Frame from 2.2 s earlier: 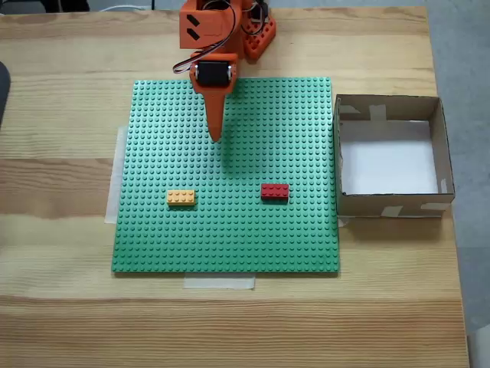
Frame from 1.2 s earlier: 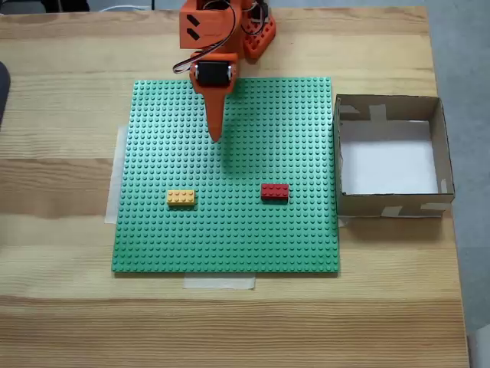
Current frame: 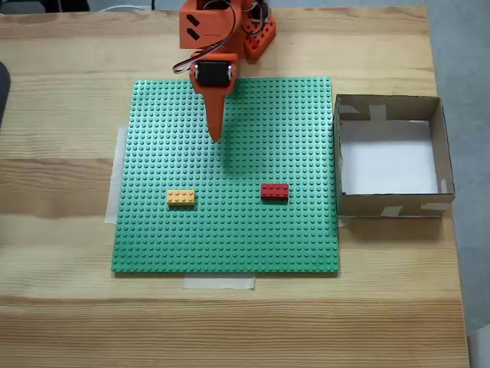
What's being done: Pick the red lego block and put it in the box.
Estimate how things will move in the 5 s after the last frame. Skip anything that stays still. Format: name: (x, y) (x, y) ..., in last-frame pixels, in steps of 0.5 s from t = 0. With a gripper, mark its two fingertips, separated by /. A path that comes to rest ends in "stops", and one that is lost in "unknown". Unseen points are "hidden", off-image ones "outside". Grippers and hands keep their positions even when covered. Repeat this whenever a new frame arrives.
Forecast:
orange robot gripper: (215, 141)/(216, 138) (215, 141)/(216, 138) (215, 141)/(216, 138) (215, 141)/(216, 138) (217, 142)/(218, 138) (221, 135)/(222, 132) (232, 141)/(231, 135) (246, 159)/(245, 148) (261, 177)/(258, 161) (269, 197)/(265, 174) (273, 206)/(269, 181)

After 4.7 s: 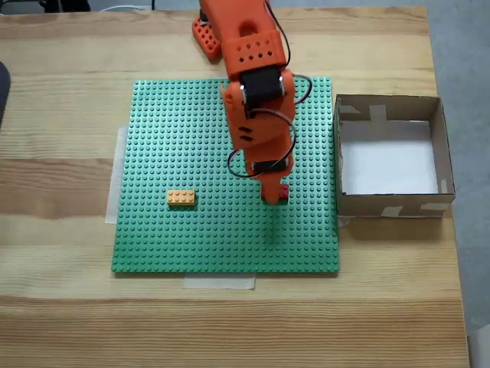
red lego block: (275, 192) (275, 192) (274, 192) (272, 181) (278, 154) (292, 123) (345, 117) (377, 133) (387, 152) (392, 174) (394, 175)
orange robot gripper: (273, 204)/(269, 179) (274, 207)/(270, 182) (276, 202)/(273, 185) (275, 192)/(272, 176) (281, 164)/(278, 149) (297, 131)/(291, 118) (353, 123)/(343, 112) (385, 140)/(374, 129) (395, 159)/(384, 148) (399, 180)/(388, 169) (401, 180)/(390, 169)

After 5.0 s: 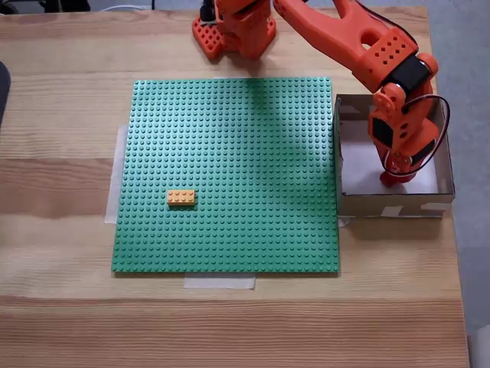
orange robot gripper: (401, 180)/(390, 169) (407, 176)/(394, 164) (426, 169)/(403, 156) (407, 146)/(387, 136) (292, 118)/(286, 111) (253, 130)/(250, 125) (221, 140)/(221, 136) stops

